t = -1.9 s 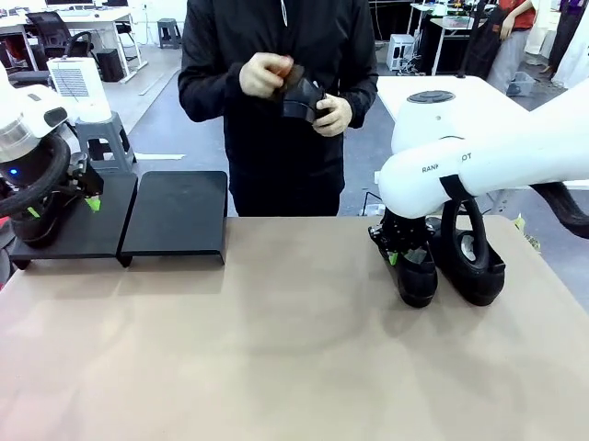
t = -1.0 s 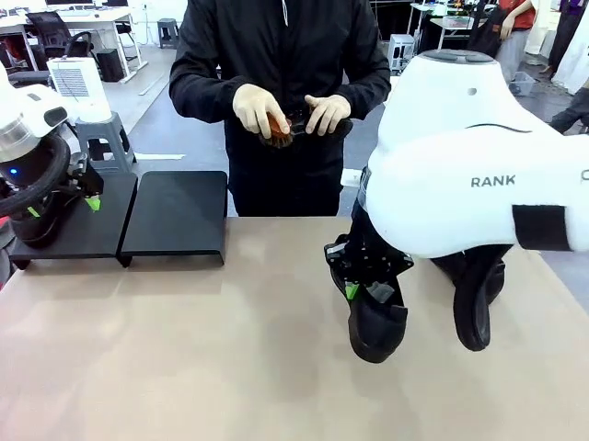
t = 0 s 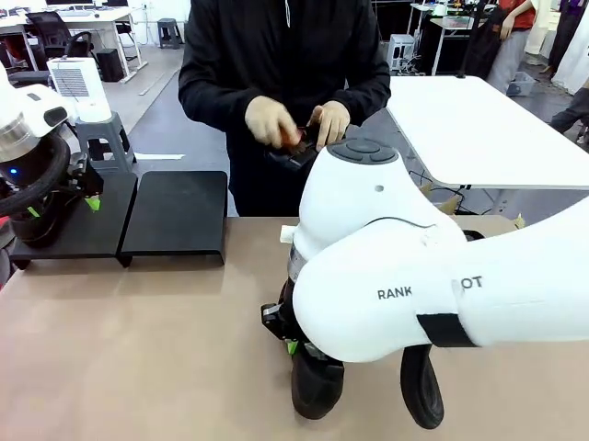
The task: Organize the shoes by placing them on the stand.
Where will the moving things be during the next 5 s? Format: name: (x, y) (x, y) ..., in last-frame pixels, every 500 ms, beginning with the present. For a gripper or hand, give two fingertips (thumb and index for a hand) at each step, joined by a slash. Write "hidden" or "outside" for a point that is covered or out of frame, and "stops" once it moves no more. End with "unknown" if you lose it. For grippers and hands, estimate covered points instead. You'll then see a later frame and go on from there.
black leather shoe: (304, 145) (305, 147) (306, 150) (308, 152) (307, 151) (310, 143) (311, 125) (315, 118) (322, 117) (327, 116) (330, 114)
brown wooden shoe brush: (290, 137) (298, 134) (306, 130) (306, 130) (303, 135) (301, 132) (292, 123) (295, 113) (305, 101) (319, 89) (320, 88)
hand on the left: (294, 129)/(296, 142) (303, 124)/(308, 139) (312, 119)/(319, 135) (309, 117)/(317, 131) (308, 125)/(315, 138) (306, 119)/(312, 132) (294, 110)/(294, 128) (296, 101)/(296, 116) (308, 93)/(312, 97) (321, 79)/(331, 78) (323, 77)/(332, 78)
hand on the right: (310, 121)/(318, 149) (314, 119)/(321, 149) (318, 116)/(323, 150) (318, 119)/(327, 154) (317, 121)/(323, 153) (321, 119)/(329, 146) (322, 108)/(329, 134) (325, 98)/(328, 134) (329, 88)/(326, 140) (352, 93)/(325, 142) (356, 103)/(315, 133)
robot's left gripper: (93, 205)/(42, 208) (93, 205)/(42, 208) (93, 205)/(42, 208) (93, 205)/(42, 208) (93, 205)/(42, 208) (93, 205)/(42, 208) (142, 233)/(92, 242) (186, 262)/(136, 276) (238, 300)/(186, 305) (270, 328)/(217, 329) (285, 330)/(233, 331)
robot's right gripper: (295, 348)/(293, 348) (299, 342)/(287, 341) (309, 333)/(271, 328) (320, 332)/(264, 323) (321, 334)/(266, 326) (328, 326)/(273, 320) (465, 274)/(406, 272) (504, 279)/(445, 273) (498, 279)/(439, 275) stops

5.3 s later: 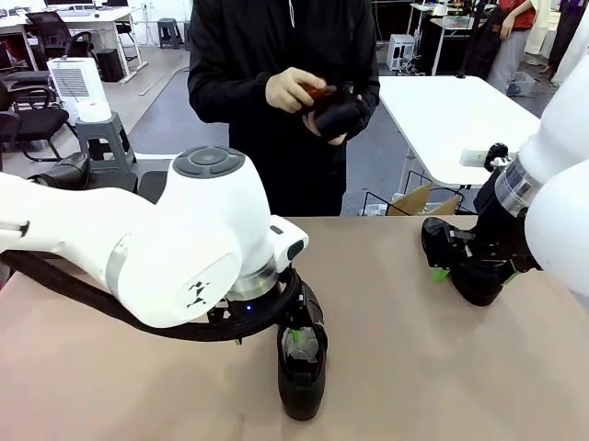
black leather shoe: (301, 350) (301, 350) (301, 350) (300, 350) (296, 342) (228, 284) (198, 264) (155, 232) (87, 186) (89, 184) (93, 187)
black leather shoe: (337, 113) (354, 112) (356, 112) (362, 115) (366, 118) (367, 122) (358, 121) (358, 123) (366, 124) (361, 120) (358, 122)
brown wooden shoe brush: (315, 93) (314, 89) (315, 90) (318, 96) (313, 97) (307, 104) (326, 100) (335, 104) (329, 113) (329, 105) (341, 98)
hand on the left: (317, 83)/(325, 85) (316, 79)/(324, 81) (318, 81)/(327, 87) (319, 83)/(327, 94) (314, 85)/(322, 95) (310, 93)/(318, 101) (329, 87)/(342, 88) (338, 89)/(351, 91) (333, 98)/(344, 103) (334, 90)/(344, 92) (346, 81)/(359, 82)
hand on the right: (359, 96)/(306, 119) (372, 91)/(327, 116) (369, 88)/(329, 119) (371, 90)/(325, 126) (374, 91)/(330, 129) (376, 96)/(341, 136) (368, 97)/(345, 144) (358, 99)/(354, 147) (355, 102)/(364, 148) (355, 97)/(356, 145) (362, 94)/(355, 146)
robot's left gripper: (294, 332)/(242, 334) (292, 354)/(239, 357) (291, 363)/(257, 365) (282, 367)/(276, 367) (282, 366)/(280, 366) (199, 295)/(196, 294) (177, 283)/(174, 282) (143, 240)/(141, 240) (50, 202)/(48, 202) (62, 201)/(60, 201) (66, 204)/(64, 203)

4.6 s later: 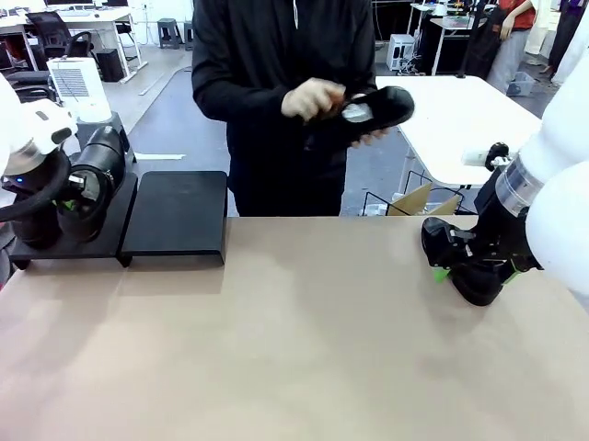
black leather shoe: (92, 184) (93, 188) (97, 189) (100, 198) (100, 203) stops
black leather shoe: (360, 119) (358, 123) (378, 122) (364, 116) (362, 114) (360, 119) (355, 122) (346, 123) (362, 125) (359, 120) (355, 115)
brown wooden shoe brush: (329, 103) (343, 97) (323, 115) (321, 108) (317, 104) (319, 99) (331, 96) (341, 94) (326, 114) (311, 118) (296, 121)
hand on the left: (334, 88)/(344, 89) (349, 80)/(363, 81) (327, 100)/(338, 103) (325, 95)/(332, 105) (322, 91)/(329, 97) (325, 84)/(336, 85) (337, 82)/(351, 83) (348, 77)/(362, 78) (332, 97)/(344, 101) (316, 102)/(326, 109) (299, 107)/(308, 117)
hand on the right: (354, 96)/(354, 144) (364, 93)/(355, 147) (370, 99)/(369, 146) (370, 96)/(343, 139) (370, 92)/(337, 133) (369, 95)/(335, 139) (365, 98)/(340, 148) (366, 98)/(346, 147) (353, 102)/(361, 146) (352, 99)/(354, 139) (350, 97)/(347, 133)
robot's left gripper: (65, 202)/(63, 202) (66, 206)/(64, 206) (73, 211)/(71, 211) (75, 213)/(73, 213) (84, 207)/(59, 207) (87, 189)/(37, 186) (86, 193)/(34, 190) (88, 192)/(36, 189) (126, 192)/(76, 191) (157, 203)/(107, 204) (157, 203)/(107, 204)

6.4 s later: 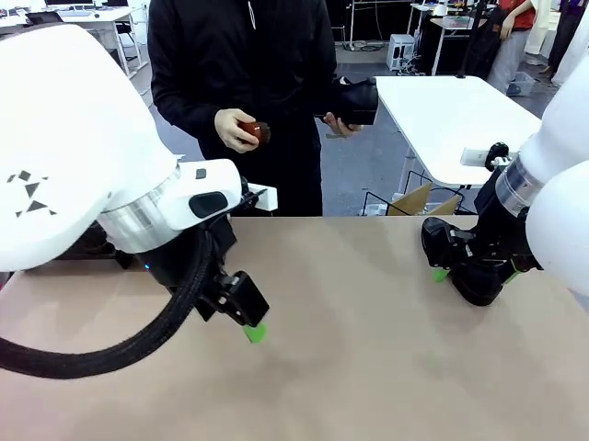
black leather shoe: (346, 102) (326, 116) (379, 134) (506, 230) (511, 253) (514, 262) stops
brown wooden shoe brush: (254, 132) (289, 105) (333, 117) (271, 140) (262, 140) (252, 138) (242, 136) (231, 135) (234, 134) (245, 134) (250, 135)
hand on the left: (254, 119)/(258, 141) (285, 96)/(301, 118) (331, 107)/(343, 130) (269, 129)/(267, 154) (259, 128)/(254, 154) (248, 126)/(249, 152) (237, 125)/(244, 150) (226, 124)/(234, 149) (229, 124)/(236, 150) (240, 124)/(245, 151) (245, 124)/(249, 151)
hand on the right: (346, 90)/(328, 115) (344, 106)/(345, 139) (365, 110)/(383, 118) (490, 215)/(513, 209) (492, 233)/(533, 236) (420, 220)/(447, 228) (344, 201)/(349, 208) (336, 199)/(342, 205) (339, 200)/(344, 206) (346, 203)/(351, 210) (347, 205)/(351, 214)
robot's right gripper: (499, 279)/(439, 275) (498, 263)/(442, 269) (469, 236)/(424, 242) (529, 263)/(475, 272) (565, 291)/(506, 303) (564, 298)/(501, 304) (551, 279)/(493, 287) (512, 226)/(467, 233) (511, 224)/(466, 231) (535, 227)/(493, 233) (514, 228)/(482, 232)

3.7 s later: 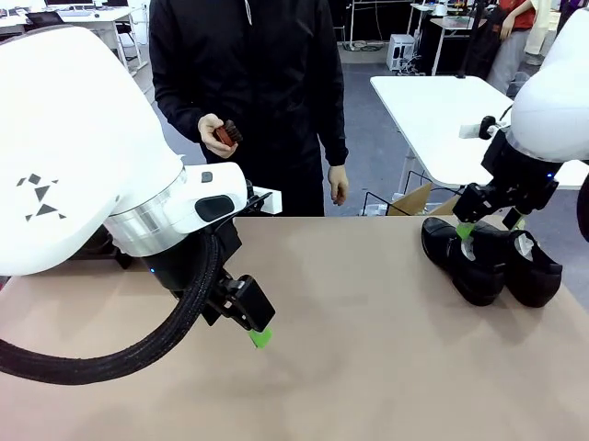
black leather shoe: (464, 261) (464, 261) (464, 261) (464, 261) (464, 261) (464, 261) (464, 261) (464, 261) (453, 245) (424, 254) (410, 295)
brown wooden shoe brush: (227, 134) (239, 134) (248, 135) (250, 135) (253, 136) (254, 135) (255, 136) (255, 137) (256, 139) stops
hand on the left: (222, 123)/(230, 149) (234, 124)/(240, 150) (242, 124)/(247, 151) (245, 124)/(250, 151) (248, 125)/(252, 152) (250, 124)/(253, 152) (250, 124)/(254, 152) (251, 125)/(255, 153) (252, 127)/(255, 155) stops
hand on the right: (333, 198)/(339, 204) (342, 201)/(347, 208) (347, 204)/(351, 212) (347, 205)/(352, 213) (347, 206)/(352, 214) (347, 206)/(352, 214) (347, 206)/(352, 214) (347, 206)/(352, 215) (348, 207)/(352, 215) stops
robot's left gripper: (264, 337)/(219, 316) (264, 337)/(219, 316) (264, 337)/(219, 316) (264, 337)/(219, 316) (264, 337)/(219, 316) (264, 337)/(219, 316) (264, 337)/(219, 316) (264, 337)/(219, 316) (264, 337)/(219, 316) (190, 311)/(147, 280) (110, 313)/(60, 280)
robot's right gripper: (506, 227)/(463, 232) (521, 227)/(477, 235) (527, 226)/(487, 231) (510, 233)/(483, 235) (505, 246)/(476, 244) (505, 256)/(478, 255) (502, 263)/(478, 263) (493, 265)/(489, 265) (485, 255)/(483, 255) (449, 268)/(448, 267) (449, 294)/(447, 294)

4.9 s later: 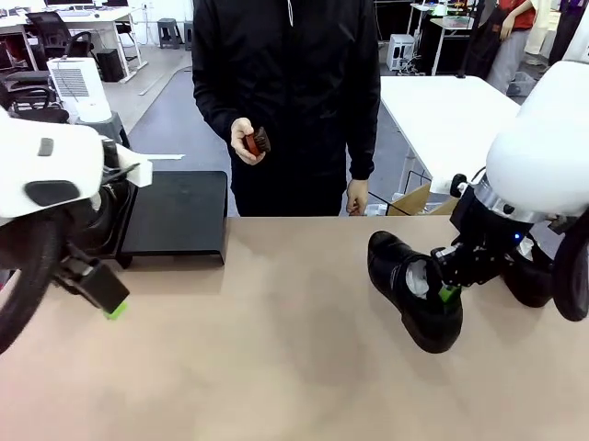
black leather shoe: (416, 290) (387, 316) (353, 329) (332, 337) stops
robot's left gripper: (117, 310)/(69, 278) (108, 316)/(59, 283) (110, 316)/(61, 283) (110, 315)/(61, 282) (110, 315)/(61, 282) (110, 315)/(61, 282) (110, 315)/(61, 282) (197, 355)/(153, 310) (293, 383)/(245, 338) (339, 370)/(288, 335) (376, 321)/(323, 320)
robot's right gripper: (449, 298)/(447, 298) (417, 326)/(415, 326) (359, 351)/(357, 351) (365, 351)/(350, 349) (383, 321)/(347, 312) (396, 318)/(350, 306) (396, 319)/(350, 307) (483, 266)/(438, 249) (544, 248)/(498, 223) (534, 251)/(488, 228) (534, 251)/(488, 227)

